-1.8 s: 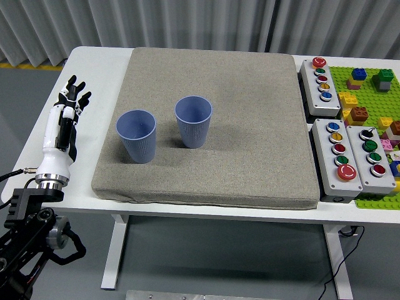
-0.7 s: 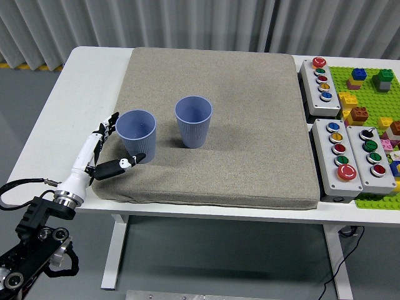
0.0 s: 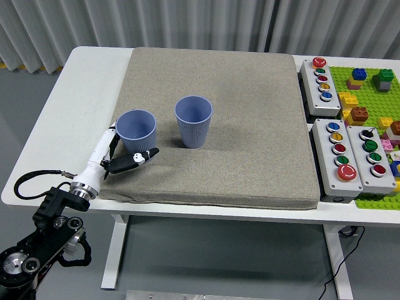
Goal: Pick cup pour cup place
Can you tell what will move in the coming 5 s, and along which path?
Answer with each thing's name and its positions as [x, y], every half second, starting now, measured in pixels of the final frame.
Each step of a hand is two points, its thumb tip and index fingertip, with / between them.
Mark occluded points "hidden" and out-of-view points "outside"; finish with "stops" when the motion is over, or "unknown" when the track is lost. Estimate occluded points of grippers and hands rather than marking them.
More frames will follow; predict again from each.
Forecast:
blue plastic cup: [138, 135] [139, 134] [140, 134] [141, 135] [143, 127] [151, 106] [162, 90] [164, 83] [168, 82] [168, 85] [171, 84]
white five-fingered robot hand: [157, 150]/[132, 112] [159, 147]/[134, 109] [161, 144]/[138, 109] [162, 143]/[143, 117] [163, 135]/[145, 109] [170, 123]/[154, 89] [180, 114]/[167, 73] [178, 109]/[171, 64] [179, 107]/[177, 63] [176, 109]/[179, 65] [177, 108]/[184, 64]

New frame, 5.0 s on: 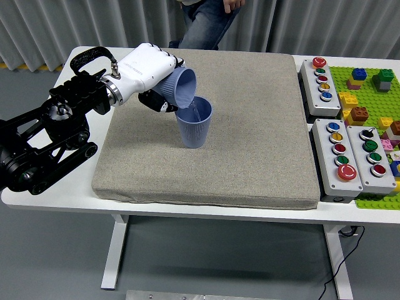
blue plastic cup: [171, 84] [172, 85] [172, 84] [173, 82] [176, 76] [154, 56] [115, 49] [115, 76] [125, 101] [127, 121] [127, 129]
white five-fingered robot hand: [177, 108]/[184, 64] [176, 109]/[185, 65] [175, 107]/[186, 63] [175, 105]/[188, 63] [182, 100]/[190, 54] [171, 78]/[157, 34] [139, 55]/[109, 31] [140, 80]/[110, 59] [150, 105]/[122, 85] [151, 123]/[124, 106] [151, 132]/[124, 114]

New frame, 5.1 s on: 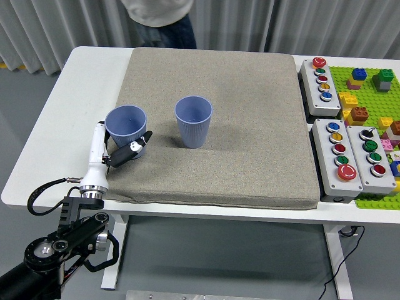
white five-fingered robot hand: [151, 133]/[124, 116] [152, 134]/[126, 116] [153, 135]/[127, 117] [153, 136]/[127, 118] [154, 140]/[123, 105] [151, 144]/[121, 107] [144, 146]/[114, 109] [139, 147]/[107, 109] [133, 137]/[100, 98] [85, 104]/[79, 85] [60, 87]/[71, 79]

